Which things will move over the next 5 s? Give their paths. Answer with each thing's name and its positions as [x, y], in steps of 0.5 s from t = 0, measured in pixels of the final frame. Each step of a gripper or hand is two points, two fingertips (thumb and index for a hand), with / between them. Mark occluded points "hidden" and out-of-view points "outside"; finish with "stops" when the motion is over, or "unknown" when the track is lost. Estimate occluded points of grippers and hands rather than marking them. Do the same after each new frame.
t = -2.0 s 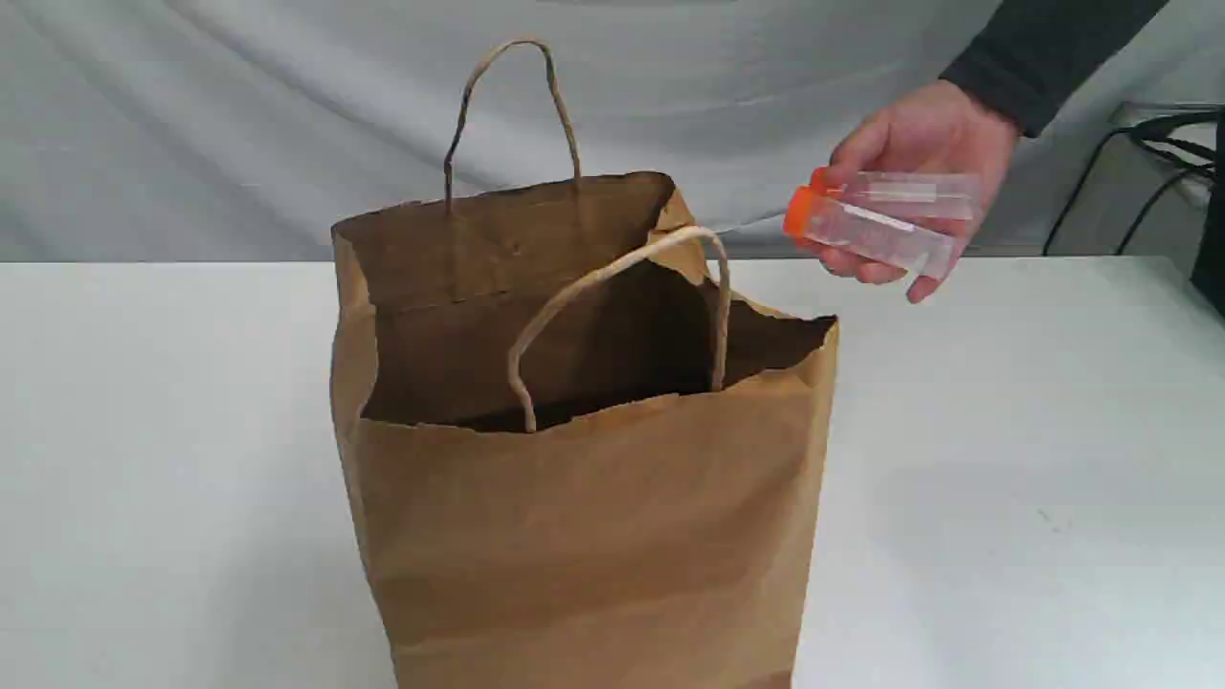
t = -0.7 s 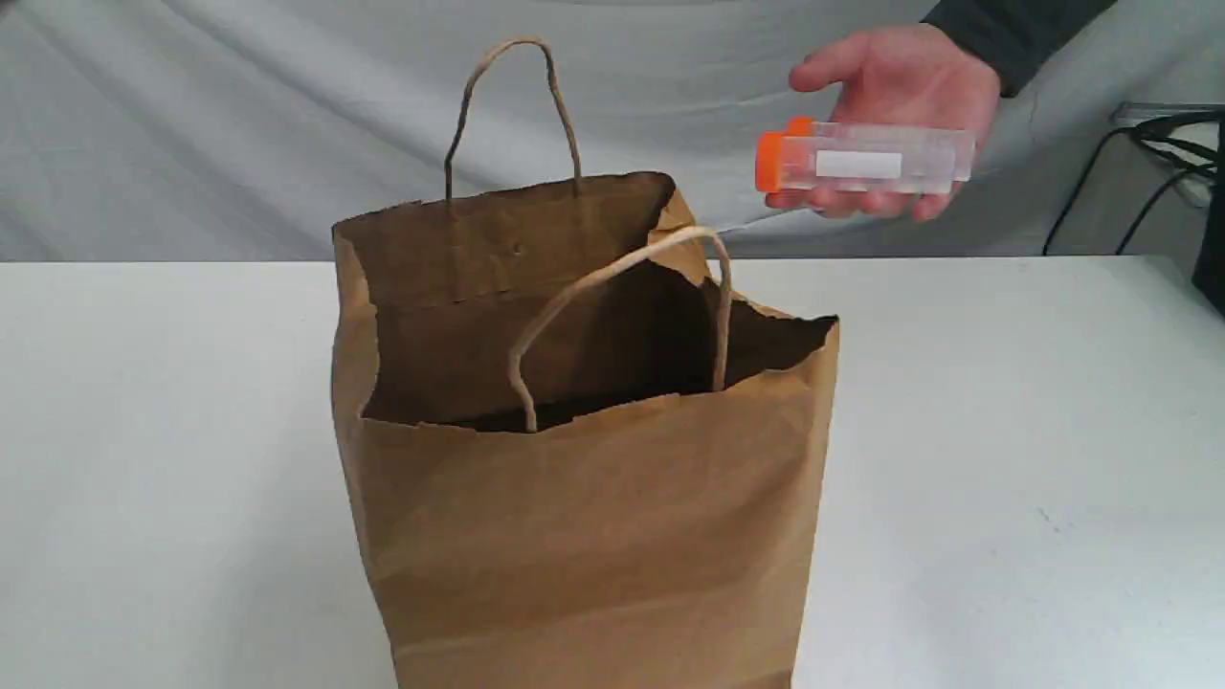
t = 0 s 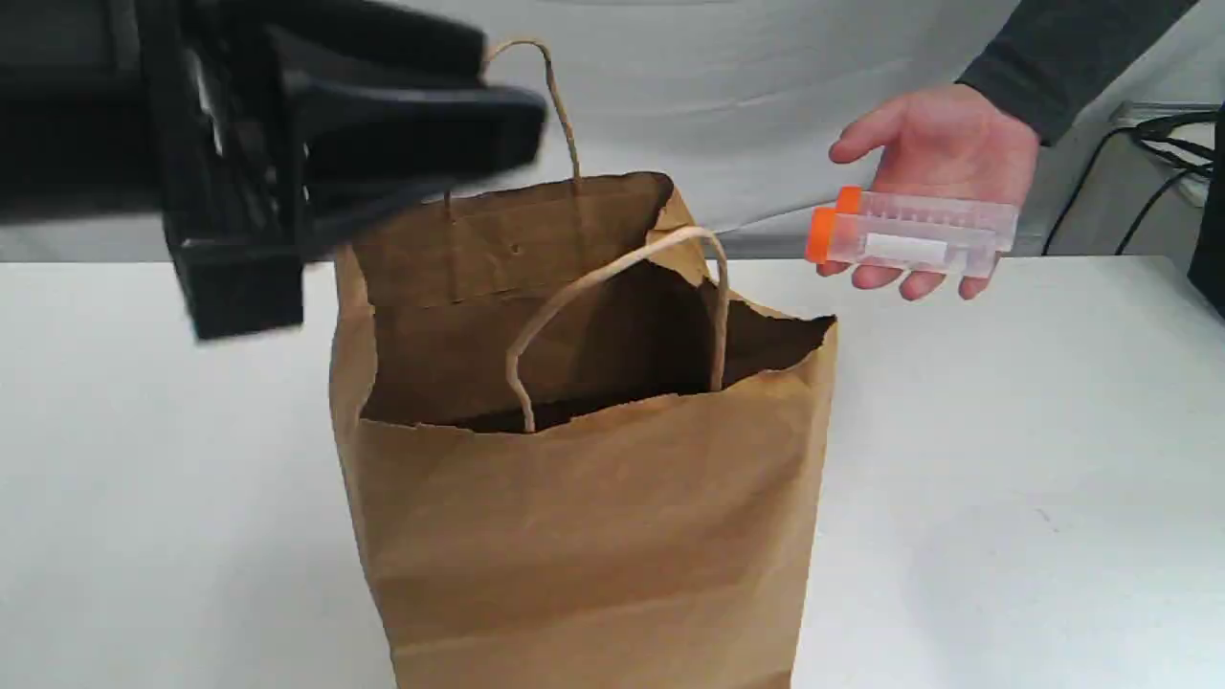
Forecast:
clear tube with orange cap: [901, 243] [848, 230] [840, 227] [833, 225] [825, 222] [826, 230] [825, 236] [830, 236] [813, 229] stops
clear tube with orange cap: [926, 216] [881, 205] [874, 205] [866, 205] [859, 205] [856, 201] [853, 199] [855, 200] [838, 195] stops
left gripper: [542, 128]/[482, 57] outside outside outside [647, 358]/[612, 306] [636, 317]/[615, 289] [628, 308]/[615, 294] [612, 372]/[601, 357] [603, 382]/[592, 367] stops
right gripper: outside outside outside outside outside outside outside outside [702, 90]/[691, 70] [664, 126]/[653, 107] [629, 165]/[617, 145]
human hand: [833, 155]/[819, 268] [794, 140]/[781, 247] [789, 141]/[775, 244] [783, 142]/[768, 242] [777, 144]/[762, 239] [789, 189]/[763, 249] [795, 219]/[767, 263] [801, 224]/[776, 257] [788, 206]/[758, 245] stops

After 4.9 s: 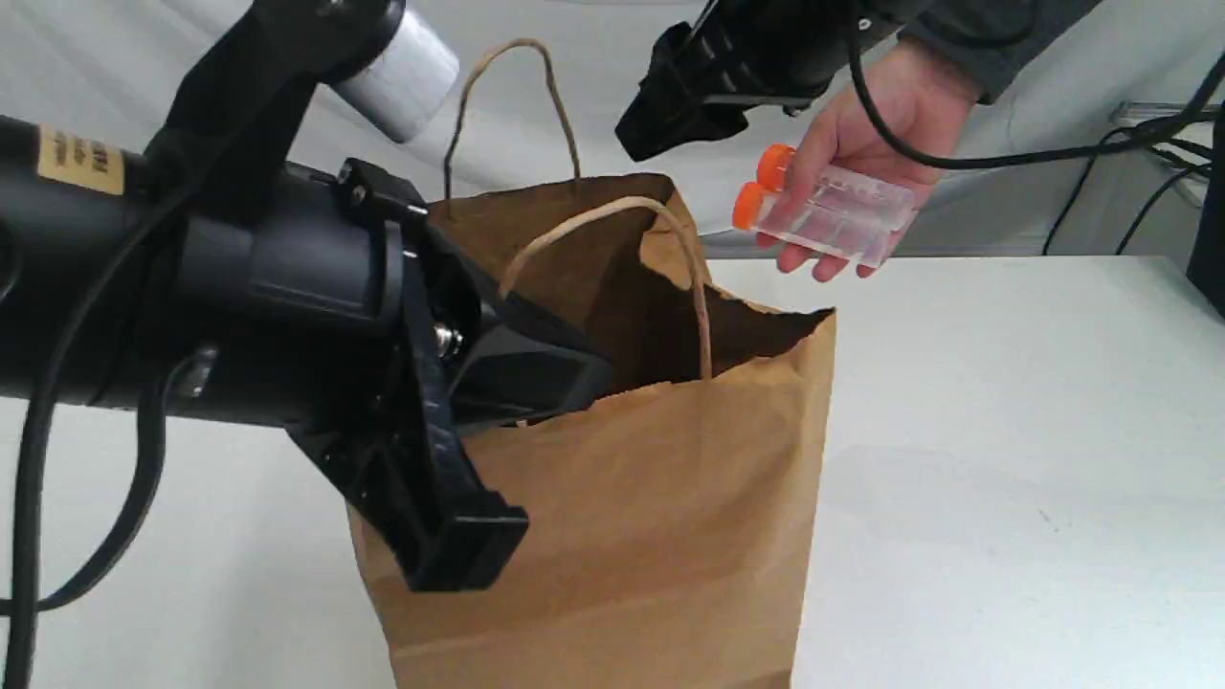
brown paper bag: [584, 440] [584, 440] [581, 440] [555, 436] [519, 416] [482, 394] [444, 371] [563, 350] [617, 380] [606, 412] [580, 408]
clear tube with orange cap: [812, 224] [808, 221] [779, 203] [721, 141] hidden hidden hidden hidden hidden hidden hidden
clear tube with orange cap: [836, 191] [833, 190] [804, 168] [746, 112] hidden hidden hidden hidden hidden hidden hidden
left gripper: [605, 379]/[593, 366] [608, 379]/[595, 366] [609, 377]/[595, 364] [595, 356]/[582, 341] [594, 251]/[581, 239] [598, 128]/[584, 120] [601, 4]/[588, 0] [613, 152]/[603, 141] [605, 241]/[595, 226] [588, 239]/[579, 224] [571, 180]/[562, 164]
right gripper: [634, 155]/[622, 136] [610, 206]/[595, 184] [628, 229]/[611, 198] [627, 215]/[606, 171] [648, 209]/[630, 172] [675, 208]/[664, 182] [702, 207]/[699, 191] [732, 161]/[737, 149] [731, 175]/[743, 165] [716, 209]/[729, 199] [716, 206]/[729, 198]
human hand: [787, 203]/[758, 241] [782, 201]/[755, 240] [766, 187]/[740, 233] [716, 129]/[699, 181] outside outside outside outside outside [1133, 157]/[1154, 172] [1170, 132]/[1186, 153]

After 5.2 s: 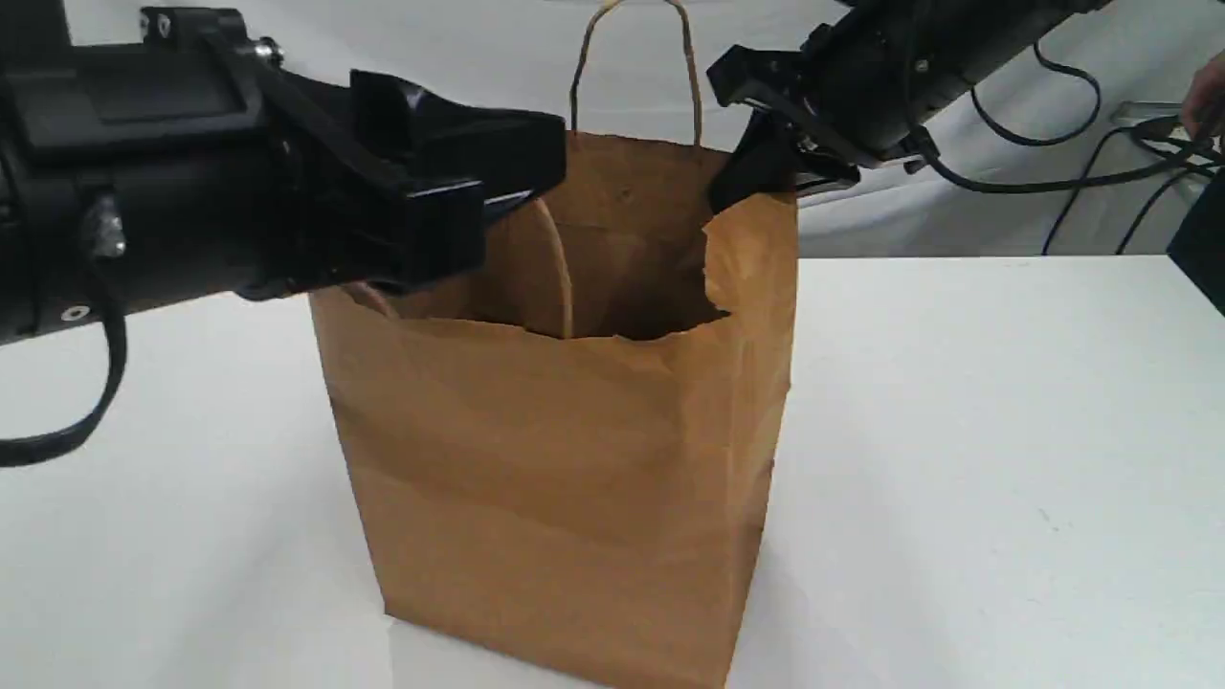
left gripper: [563, 153]/[555, 138] [425, 0]/[413, 0] [258, 128]/[251, 115] [140, 140]/[134, 126] [142, 145]/[136, 132] outside outside outside outside outside outside
right gripper: [716, 205]/[729, 197] [712, 203]/[729, 197] [712, 203]/[729, 197] [695, 205]/[773, 211] [708, 126]/[779, 142] [817, 168]/[864, 172] [926, 210]/[950, 203] [998, 261]/[1004, 245] [947, 325]/[954, 307] [982, 283]/[988, 266] outside
human hand: [1187, 121]/[1200, 144] [1141, 132]/[1156, 138] outside [963, 176]/[988, 218] [1185, 207]/[1219, 218] outside outside outside outside outside outside

